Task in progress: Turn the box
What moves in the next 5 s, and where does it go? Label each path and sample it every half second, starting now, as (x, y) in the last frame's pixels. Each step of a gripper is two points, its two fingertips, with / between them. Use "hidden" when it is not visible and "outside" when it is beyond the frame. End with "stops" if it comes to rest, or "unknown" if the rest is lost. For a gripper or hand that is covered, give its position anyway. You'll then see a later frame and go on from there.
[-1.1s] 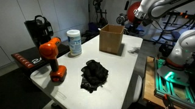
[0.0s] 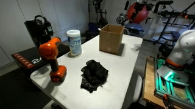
gripper: (133, 20)/(130, 23) (128, 21)/(126, 23) (123, 23)/(120, 25) (121, 27)/(119, 27) (120, 27)/(120, 27) (121, 27)/(121, 28) (123, 27)/(123, 27) (125, 28)/(125, 28) (124, 27)/(124, 27) (122, 30)/(122, 30) (122, 30)/(122, 30)

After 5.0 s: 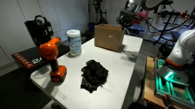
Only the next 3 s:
gripper: (122, 30)/(122, 30) (123, 31)/(121, 30) (127, 27)/(119, 24) (139, 19)/(130, 18) (138, 12)/(131, 14) (133, 8)/(127, 9) (131, 9)/(126, 9)

